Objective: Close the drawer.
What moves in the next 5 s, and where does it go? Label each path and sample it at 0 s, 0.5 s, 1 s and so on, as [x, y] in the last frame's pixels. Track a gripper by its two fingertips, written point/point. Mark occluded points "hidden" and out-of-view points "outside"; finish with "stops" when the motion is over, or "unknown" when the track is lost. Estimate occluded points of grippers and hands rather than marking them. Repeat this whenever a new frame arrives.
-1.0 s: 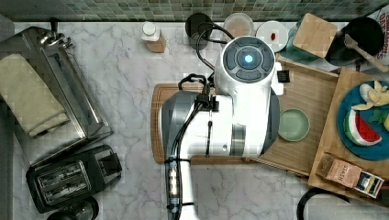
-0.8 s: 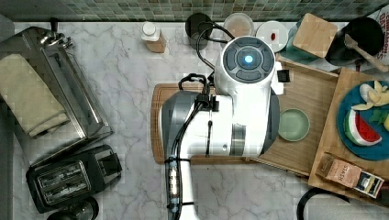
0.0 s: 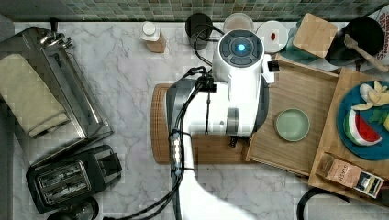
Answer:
wooden drawer with black handle: [292, 117] [292, 117] [292, 117] [292, 117] [292, 117] [292, 117] [299, 119] [307, 122] [321, 126] [346, 134] [352, 136]
small green bowl: [293, 125] [293, 125] [293, 125] [293, 125] [293, 125] [293, 125] [299, 127] [307, 130] [318, 133] hidden hidden
gripper: [230, 93]/[225, 90] [229, 93]/[225, 90] [232, 78]/[227, 75] [229, 83]/[225, 80] [228, 91]/[224, 89] [235, 90]/[230, 89] [247, 92]/[242, 91] [261, 96]/[256, 95] [276, 99]/[271, 98] [302, 107]/[297, 106] [309, 109]/[305, 108]

